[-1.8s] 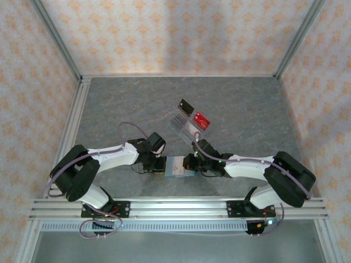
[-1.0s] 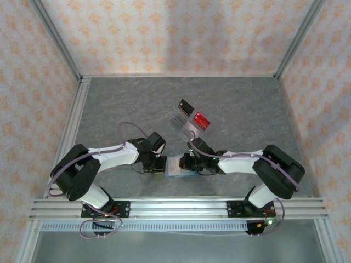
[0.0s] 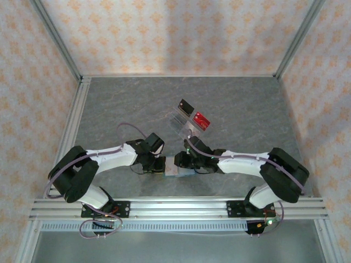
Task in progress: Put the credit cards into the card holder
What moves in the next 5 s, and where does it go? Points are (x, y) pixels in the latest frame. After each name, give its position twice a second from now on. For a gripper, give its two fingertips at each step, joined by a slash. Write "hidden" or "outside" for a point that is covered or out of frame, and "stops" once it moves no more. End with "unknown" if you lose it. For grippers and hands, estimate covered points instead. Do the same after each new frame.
robot's left gripper: (163, 171)/(163, 171) (163, 171)/(163, 171) (163, 171)/(163, 171) (163, 171)/(163, 171) (163, 171)/(163, 171) (163, 171)/(163, 171) (163, 171)/(163, 171) (156, 173)/(157, 173) (147, 169)/(151, 168) (147, 165)/(155, 163) (152, 164)/(160, 161)
robot's right gripper: (175, 161)/(179, 161) (178, 156)/(184, 156) (182, 159)/(188, 158) (184, 161)/(189, 160) (185, 160)/(185, 160) (179, 160)/(180, 160) (166, 162)/(172, 161) (159, 159)/(167, 160) (151, 145)/(160, 146) (176, 130)/(183, 131) (188, 125)/(194, 124)

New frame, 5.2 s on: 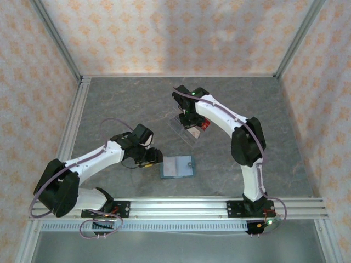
pale pink credit card: (192, 130) (192, 130) (192, 130) (192, 130) (191, 130) (190, 127) (190, 122) (193, 130) (186, 145) (180, 152) (178, 155)
robot's left gripper: (152, 163)/(161, 161) (153, 163)/(161, 161) (153, 163)/(161, 161) (153, 163)/(161, 161) (153, 163)/(161, 161) (152, 163)/(162, 161) (154, 164)/(164, 163) (159, 164)/(167, 164) (158, 167)/(165, 167) stops
robot's right gripper: (189, 127)/(194, 125) (189, 127)/(194, 125) (190, 127)/(194, 126) (190, 128)/(193, 127) (191, 129)/(192, 128) (191, 125)/(191, 125) (191, 121)/(191, 121) (195, 125)/(195, 125) (186, 145)/(187, 145) (182, 152)/(182, 152) (178, 155)/(178, 155)

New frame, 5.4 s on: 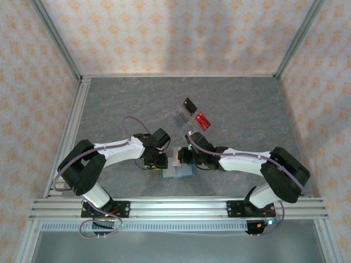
pale pink credit card: (178, 157) (179, 156) (178, 158) (176, 160) (175, 163) (175, 166) (175, 169) (175, 169) (173, 169) (175, 168) (174, 167)
robot's right gripper: (179, 155)/(179, 155) (181, 155)/(181, 155) (178, 156)/(178, 156) (178, 159)/(179, 159) (178, 164)/(178, 164) (177, 166)/(177, 166) (179, 168)/(179, 168) (180, 169)/(180, 169) (177, 167)/(177, 167) stops

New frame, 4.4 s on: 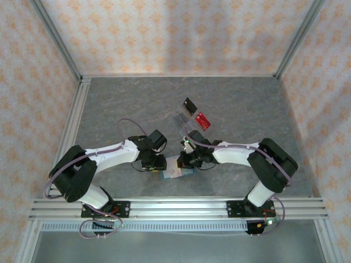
robot's left gripper: (158, 169)/(164, 169) (160, 171)/(161, 170) (161, 171)/(161, 171) (161, 171)/(162, 171) (161, 171)/(162, 171) (161, 171)/(162, 171) (161, 171)/(162, 171) (161, 171)/(162, 171) (161, 171)/(162, 171) (161, 162)/(162, 162) (163, 162)/(164, 161)
robot's right gripper: (178, 166)/(178, 166) (178, 164)/(178, 164) (176, 164)/(176, 164) (175, 164)/(175, 164) (172, 165)/(172, 165) (172, 165)/(172, 165) (170, 165)/(174, 166) (171, 163)/(176, 163) (179, 155)/(184, 154) (183, 153)/(189, 152) (182, 152)/(187, 151)

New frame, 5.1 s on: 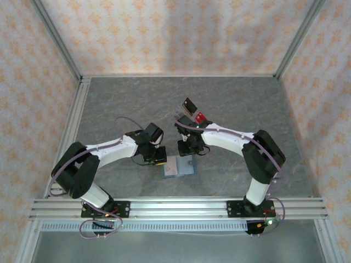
robot's left gripper: (164, 162)/(165, 161) (164, 164)/(165, 164) (164, 164)/(165, 164) (164, 164)/(165, 164) (164, 164)/(165, 164) (165, 164)/(166, 164) (165, 164)/(166, 164) (163, 164)/(164, 164) (155, 163)/(157, 162) (147, 160)/(152, 158) (146, 160)/(154, 158)
robot's right gripper: (183, 153)/(188, 152) (183, 157)/(188, 156) (183, 159)/(188, 157) (184, 159)/(186, 158) (184, 159)/(184, 159) (180, 156)/(180, 156) (173, 161)/(175, 161) (168, 162)/(173, 162) (160, 155)/(166, 156) (156, 143)/(162, 144) (161, 133)/(169, 134)

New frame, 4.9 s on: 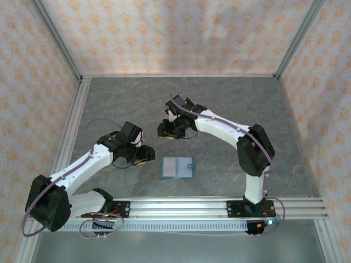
red credit card: hidden (202, 121) (202, 121) (202, 122) (202, 122) (201, 119) (202, 118) (202, 128) (188, 154) (179, 154) (178, 155)
robot's left gripper: (146, 160)/(154, 158) (151, 159)/(160, 157) (159, 159)/(169, 158) (160, 159)/(171, 157) (160, 159)/(171, 157) (159, 158)/(170, 156) (158, 159)/(169, 157) (157, 161)/(168, 160) (156, 163)/(166, 162) (155, 164)/(164, 163) (155, 164)/(164, 164)
robot's right gripper: (160, 135)/(166, 136) (187, 115)/(196, 116) (202, 113)/(211, 114) (201, 118)/(206, 118) (201, 118)/(204, 118) (202, 117)/(202, 117) (203, 109)/(203, 109) (206, 126)/(206, 126) (190, 150)/(190, 150) (183, 152)/(183, 152) (181, 152)/(181, 152)

